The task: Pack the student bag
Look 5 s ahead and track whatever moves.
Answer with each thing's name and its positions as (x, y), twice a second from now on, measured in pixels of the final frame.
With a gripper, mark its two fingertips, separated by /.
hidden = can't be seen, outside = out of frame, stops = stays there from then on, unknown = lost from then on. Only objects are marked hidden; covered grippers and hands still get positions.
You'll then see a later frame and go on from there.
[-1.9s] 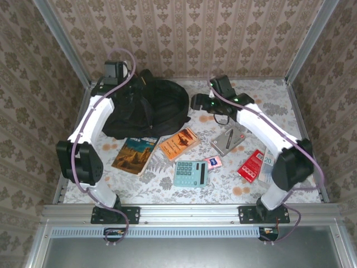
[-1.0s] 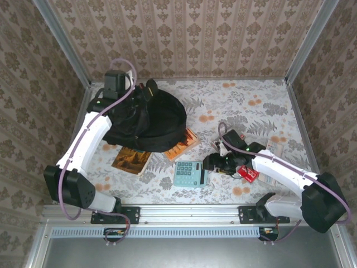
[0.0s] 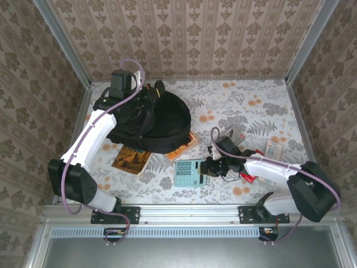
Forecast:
black backpack: (149, 119) (150, 119) (151, 117) (156, 117) (159, 117) (156, 116) (157, 119) stops
light blue calculator: (190, 173) (196, 160) (187, 130) (175, 117) hidden hidden hidden hidden hidden hidden hidden
robot's left gripper: (158, 94)/(159, 94) (158, 92)/(158, 92) (157, 90)/(158, 90) (163, 88)/(163, 88) (172, 89)/(172, 89) (163, 87)/(164, 87) (156, 91)/(156, 91) (155, 95)/(155, 95) stops
robot's right gripper: (200, 172)/(201, 173) (208, 163)/(210, 164) (198, 128)/(200, 129) (183, 119)/(185, 121) (158, 115)/(160, 116) (153, 113)/(162, 121) (170, 105)/(181, 110) (228, 139)/(245, 145) (224, 161)/(240, 169) (210, 160)/(226, 171) (203, 156)/(217, 166)

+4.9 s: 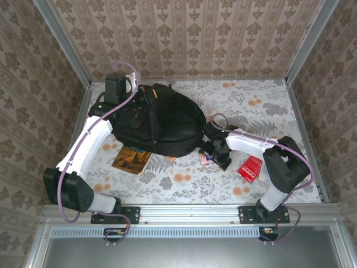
black backpack: (158, 121) (158, 121) (158, 121) (158, 121) (158, 121) (158, 121) (157, 121) (156, 118) (154, 116) (153, 115) (156, 119)
small pink pack: (208, 159) (207, 160) (207, 161) (207, 162) (207, 160) (207, 150) (206, 142) hidden hidden hidden hidden
robot's left gripper: (155, 95)/(155, 95) (155, 95)/(155, 95) (155, 95)/(155, 95) (155, 95)/(155, 95) (155, 95)/(155, 95) (155, 95)/(155, 95) (154, 92)/(155, 92) (156, 86)/(156, 86) (157, 81)/(157, 81) (156, 83)/(157, 83) (159, 91)/(159, 91)
robot's right gripper: (204, 156)/(219, 167) (203, 157)/(216, 163) (204, 160)/(222, 163) (203, 157)/(220, 168) (201, 155)/(214, 165) (208, 152)/(216, 159) (197, 125)/(206, 131) (168, 115)/(175, 119) (142, 109)/(155, 119) (156, 111)/(174, 117) (218, 114)/(235, 124)

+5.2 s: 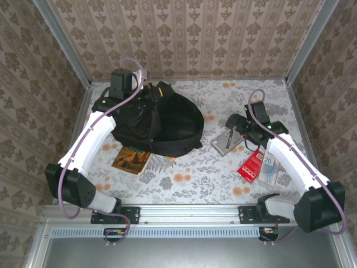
white and blue pack marked 20: (271, 163) (271, 163) (256, 157) (242, 153) (235, 153) (231, 153) (224, 152) (223, 151) (222, 152) (217, 153) (215, 154)
red flat package: (253, 165) (253, 165) (239, 158) (226, 153) (219, 151) (216, 151) (209, 150) (208, 150) (208, 150) (205, 152) (204, 152)
gray notepad with pen picture: (228, 141) (228, 141) (224, 138) (220, 136) (218, 133) (216, 133) (212, 131) (212, 131) stops
robot's left gripper: (161, 93)/(161, 93) (160, 94)/(160, 94) (159, 93)/(159, 93) (158, 93)/(158, 92) (158, 93)/(158, 93) (158, 93)/(158, 93) (158, 93)/(158, 93) (158, 93)/(159, 93) (158, 93)/(159, 93) (164, 98)/(164, 98) (168, 100)/(168, 100)
robot's right gripper: (231, 123)/(249, 134) (278, 151)/(290, 169) (266, 157)/(277, 174) (244, 152)/(261, 164) (236, 146)/(250, 158) (235, 138)/(247, 151) (221, 138)/(232, 151) (237, 131)/(249, 145) (228, 136)/(240, 148) (221, 134)/(229, 148) (218, 135)/(227, 148)

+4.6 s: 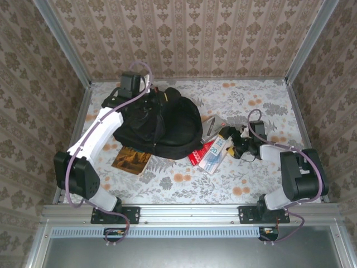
white and blue pack marked 20: (215, 154) (215, 154) (215, 154) (215, 154) (216, 153) (217, 152) (218, 150) (220, 149) (219, 137) (217, 126) (215, 122)
robot's left gripper: (166, 100)/(166, 99) (165, 100)/(167, 100) (186, 117)/(196, 119) (207, 150)/(220, 153) (204, 152)/(217, 155) (206, 151)/(218, 154) (211, 151)/(219, 152) (216, 150)/(216, 150) (215, 143)/(216, 143) (208, 121)/(208, 121) (209, 124)/(209, 123)
robot's right gripper: (218, 135)/(226, 149) (220, 138)/(230, 151) (225, 146)/(238, 158) (237, 150)/(249, 163) (236, 151)/(239, 157) (227, 150)/(230, 155) (225, 150)/(227, 153) (225, 149)/(227, 153) (230, 133)/(240, 145) (228, 120)/(233, 130) (221, 117)/(222, 123)

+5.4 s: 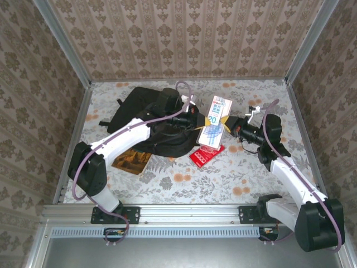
white and blue pack marked 20: (215, 123) (221, 130) (224, 134) (225, 137) (227, 140) (215, 132) (202, 124) (190, 116) (219, 121) (230, 126) (228, 128)
robot's left gripper: (208, 124)/(209, 124) (179, 112)/(190, 111) (183, 125)/(194, 129) (186, 126)/(194, 129) (190, 129)/(196, 131) (192, 129)/(192, 129) (171, 104)/(171, 104) (162, 97)/(162, 97) (181, 114)/(193, 115) (189, 119)/(201, 121) (192, 124)/(198, 126)
robot's right gripper: (221, 120)/(221, 120) (227, 127)/(227, 127) (231, 132)/(231, 132) (232, 134)/(232, 134) (231, 136)/(232, 136) (232, 136)/(232, 136) (225, 131)/(225, 131) (195, 112)/(196, 112) (228, 110)/(228, 111) (237, 125)/(237, 125) (236, 126)/(236, 126)

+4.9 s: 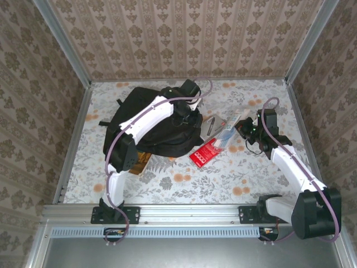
white and blue pack marked 20: (230, 130) (221, 124) (211, 119) (201, 114) (187, 110) (176, 108) (174, 111) (166, 113) hidden (158, 117) (157, 121)
robot's left gripper: (191, 124)/(198, 126) (195, 126)/(195, 126) (186, 113)/(186, 113) (175, 106)/(175, 106) (173, 108)/(174, 107) (169, 108)/(174, 107) (156, 102)/(157, 102) (160, 95)/(161, 95) (159, 93)/(159, 93) (159, 97)/(159, 97) (164, 104)/(164, 104)
robot's right gripper: (236, 126)/(236, 126) (236, 126)/(236, 126) (229, 124)/(229, 125) (203, 108)/(203, 109) (185, 106)/(185, 106) (178, 102)/(178, 102) (181, 109)/(181, 109) (162, 108)/(162, 108) (154, 108)/(161, 115) (178, 101)/(187, 106) (213, 135)/(220, 141)

